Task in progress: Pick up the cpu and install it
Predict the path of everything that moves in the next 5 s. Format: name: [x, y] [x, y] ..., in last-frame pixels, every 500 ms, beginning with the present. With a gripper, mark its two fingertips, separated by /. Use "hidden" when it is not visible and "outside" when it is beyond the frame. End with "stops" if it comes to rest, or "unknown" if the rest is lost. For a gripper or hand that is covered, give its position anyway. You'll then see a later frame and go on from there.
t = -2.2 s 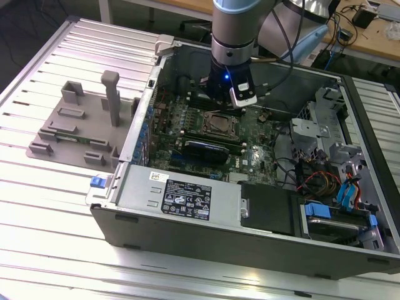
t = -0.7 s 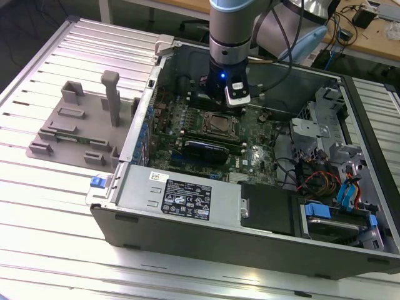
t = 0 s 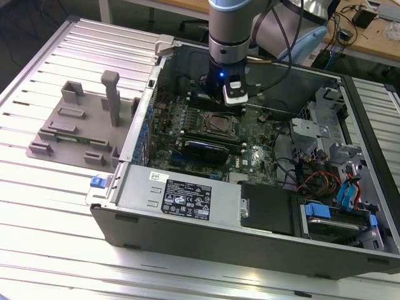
black robot gripper: [218, 109]/[221, 110] [219, 110]/[222, 111] [219, 112]/[222, 112] [220, 113]/[223, 114] [220, 112]/[223, 112] [220, 110]/[224, 111] [221, 109]/[224, 109] [222, 105]/[225, 106] [222, 103]/[226, 103] [221, 102]/[224, 103] [218, 102]/[221, 103]

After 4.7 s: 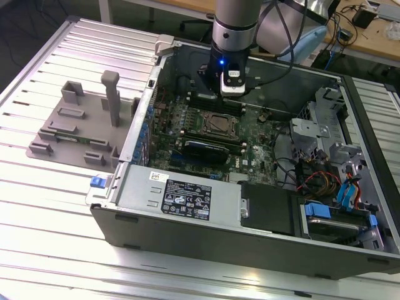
black robot gripper: [219, 102]/[222, 103] [218, 102]/[221, 103] [216, 103]/[219, 104] [216, 104]/[219, 105] [218, 106]/[221, 107] [220, 108]/[223, 109] [222, 111]/[225, 112] [221, 114]/[224, 115] [221, 118]/[224, 118] [220, 121]/[223, 121] [220, 121]/[223, 122]

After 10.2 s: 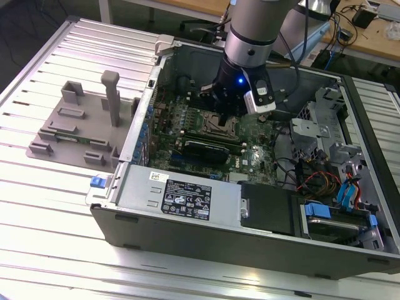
black robot gripper: [220, 125]/[223, 126] [219, 128]/[222, 128] [217, 130]/[221, 130] [214, 130]/[217, 131] [211, 130]/[214, 131] [207, 132]/[210, 132] [204, 134]/[207, 134] [202, 135]/[205, 136] [201, 135]/[205, 136] [202, 135]/[205, 136] [204, 129]/[207, 129]

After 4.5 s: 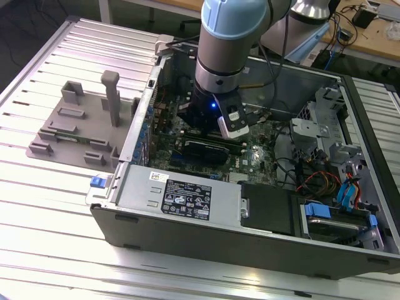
black robot gripper: [202, 135]/[205, 136] [204, 129]/[207, 129] [207, 121]/[210, 122] [209, 119]/[212, 119] [212, 121]/[216, 122] [216, 124]/[219, 125] [216, 126]/[219, 127] [215, 127]/[218, 127] [213, 127]/[216, 127] [211, 129]/[214, 130] [208, 131]/[211, 132]

